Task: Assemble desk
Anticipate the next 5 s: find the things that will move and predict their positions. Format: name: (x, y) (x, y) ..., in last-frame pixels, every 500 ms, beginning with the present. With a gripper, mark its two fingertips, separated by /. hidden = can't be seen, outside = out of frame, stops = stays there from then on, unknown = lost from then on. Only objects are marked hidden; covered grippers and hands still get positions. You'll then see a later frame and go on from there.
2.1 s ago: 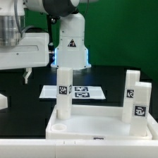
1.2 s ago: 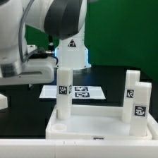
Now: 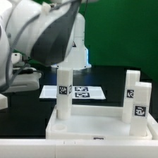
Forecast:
white desk leg: (2, 101) (2, 101) hidden hidden (7, 80) (3, 77) (8, 67) (14, 70) (28, 68) (43, 66) (51, 72)
gripper: outside/(11, 92) outside/(13, 97) outside/(16, 100) outside/(9, 100) outside/(10, 77) (3, 74)/(15, 74) outside/(14, 62) (4, 45)/(20, 44) outside/(12, 34) (31, 54)/(46, 52) (36, 43)/(52, 41)

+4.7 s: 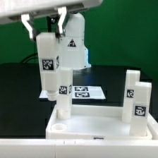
white desk leg: (49, 66) (53, 77) (57, 88) (43, 78) (41, 76) (44, 81) (58, 93) (58, 99) (58, 102) (57, 103) (58, 104)
gripper: (37, 42)/(53, 39) (43, 50)/(58, 49) (52, 62)/(67, 62) (41, 49)/(56, 49) (30, 48)/(45, 47) (40, 58)/(55, 57) (50, 67)/(65, 66) (51, 76)/(66, 75) (50, 79)/(65, 78) (44, 79)/(71, 78) (48, 80)/(80, 75)

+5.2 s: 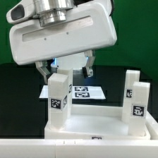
white desk leg: (58, 104) (58, 104) (58, 104) (58, 104) (59, 103) (63, 104) (66, 105) (66, 106) (66, 106) (64, 106) (63, 106)
white desk top with attached legs: (98, 123) (98, 123) (98, 123) (98, 123) (99, 123) (102, 124) stops
gripper: (52, 83)/(83, 77) (49, 84)/(79, 79) (40, 81)/(72, 82) (42, 90)/(73, 90) (52, 91)/(66, 92) (63, 91)/(70, 93) (69, 93)/(71, 96) (57, 91)/(80, 93) (48, 92)/(81, 90) (55, 91)/(74, 91) (57, 92)/(68, 93)

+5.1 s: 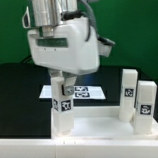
white desk leg: (62, 106) (62, 106) (61, 106) (61, 106) (64, 106) (66, 106) (64, 107) (66, 107) (65, 107) (63, 107) (64, 107)
gripper: (59, 91)/(67, 94) (59, 91)/(65, 95) (50, 89)/(78, 90) (46, 92)/(81, 88) (55, 91)/(72, 90) (56, 90)/(67, 92) (54, 90)/(59, 93) (66, 89)/(61, 93) (63, 89)/(74, 95) (54, 89)/(80, 92) (54, 89)/(81, 91)

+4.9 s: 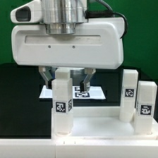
white desk leg: (63, 107) (66, 107) (69, 108) (63, 108) (64, 108) (64, 109) stops
gripper: (53, 89)/(82, 91) (62, 88)/(74, 91) (72, 90)/(74, 94) (68, 89)/(81, 95) (60, 90)/(89, 93) (53, 92)/(84, 93) (59, 91)/(71, 93) (67, 91)/(69, 95) (62, 91)/(76, 95) (54, 92)/(83, 94) (55, 96)/(79, 96)

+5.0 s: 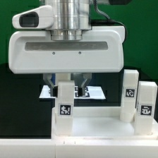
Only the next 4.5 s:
white desk leg: (65, 109) (64, 109) (66, 110) (66, 110) (65, 110) (65, 110) (63, 110) (64, 108) (63, 108) (62, 108)
gripper: (55, 96)/(79, 96) (58, 95)/(71, 97) (65, 95)/(67, 98) (59, 94)/(74, 99) (53, 95)/(82, 97) (49, 95)/(79, 96) (56, 95)/(69, 96) (61, 91)/(65, 94) (66, 92)/(62, 96) (66, 92)/(59, 96)

